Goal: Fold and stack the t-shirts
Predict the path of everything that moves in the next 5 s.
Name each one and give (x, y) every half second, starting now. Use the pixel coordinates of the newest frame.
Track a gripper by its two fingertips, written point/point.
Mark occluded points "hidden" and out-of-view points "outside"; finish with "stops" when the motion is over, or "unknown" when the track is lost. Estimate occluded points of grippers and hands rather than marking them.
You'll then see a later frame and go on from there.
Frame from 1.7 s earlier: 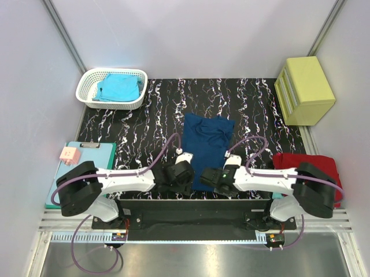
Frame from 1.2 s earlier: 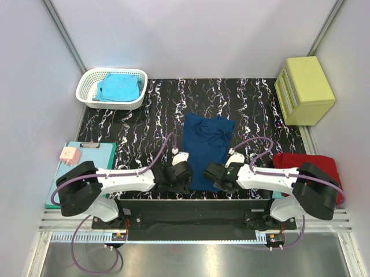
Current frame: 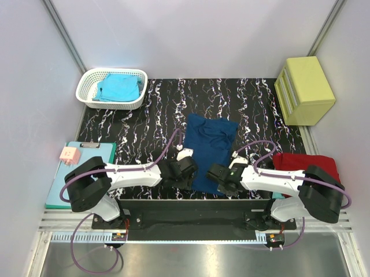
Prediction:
dark blue t-shirt: (209, 154) (209, 155) (209, 155) (209, 155) (211, 157) (212, 156) (213, 150) (213, 141) (212, 135) (213, 132) (213, 131)
left gripper: (190, 189)/(191, 185) (185, 188)/(187, 184) (185, 188)/(187, 185) (185, 189)/(187, 186) (184, 190)/(185, 188) (184, 187)/(185, 184) (185, 174)/(187, 172) (188, 146)/(189, 144) (193, 123)/(195, 121) (196, 111)/(199, 109) (197, 109)/(201, 107)
right gripper: (220, 192)/(224, 190) (220, 192)/(224, 190) (221, 193)/(224, 191) (221, 193)/(224, 191) (220, 194)/(223, 193) (221, 192)/(223, 191) (224, 185)/(226, 183) (229, 156)/(231, 154) (228, 135)/(230, 133) (227, 123)/(230, 122) (226, 119)/(231, 119)

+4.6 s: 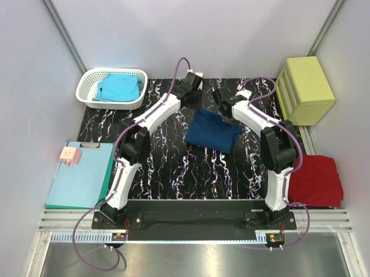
dark blue t-shirt: (213, 132) (214, 131) (214, 131) (214, 133) (210, 143) (209, 154) (208, 155) (209, 157) (210, 159) (210, 159) (206, 153)
left gripper: (197, 109)/(200, 107) (197, 110)/(202, 108) (197, 111)/(203, 108) (199, 128)/(205, 128) (196, 150)/(201, 150) (194, 164)/(199, 164) (195, 166)/(200, 166) (196, 167)/(201, 167) (198, 162)/(204, 163) (198, 160)/(205, 161) (194, 156)/(200, 157)
right gripper: (226, 121)/(230, 119) (226, 119)/(231, 119) (226, 117)/(233, 118) (218, 132)/(230, 135) (216, 144)/(230, 147) (216, 154)/(231, 157) (225, 164)/(241, 167) (230, 165)/(246, 167) (226, 152)/(242, 155) (222, 145)/(238, 147) (225, 148)/(240, 150)

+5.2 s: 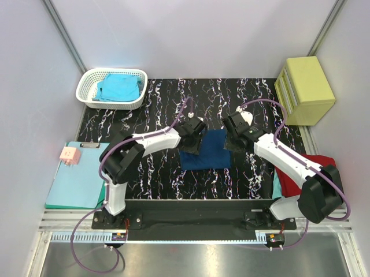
left gripper: (193, 153)/(198, 154) (187, 151)/(194, 152) (177, 152)/(180, 140) (172, 153)/(173, 134) (172, 156)/(173, 136) (173, 157)/(174, 137) (180, 155)/(183, 142) (189, 152)/(195, 148) (194, 155)/(200, 155) (186, 157)/(190, 153) (172, 147)/(171, 128)
right gripper: (225, 149)/(240, 151) (225, 148)/(240, 151) (217, 149)/(232, 151) (210, 128)/(224, 130) (204, 140)/(219, 142) (193, 139)/(209, 140) (197, 141)/(213, 141) (205, 143)/(221, 144) (213, 153)/(229, 154) (217, 152)/(233, 155) (224, 143)/(239, 148)

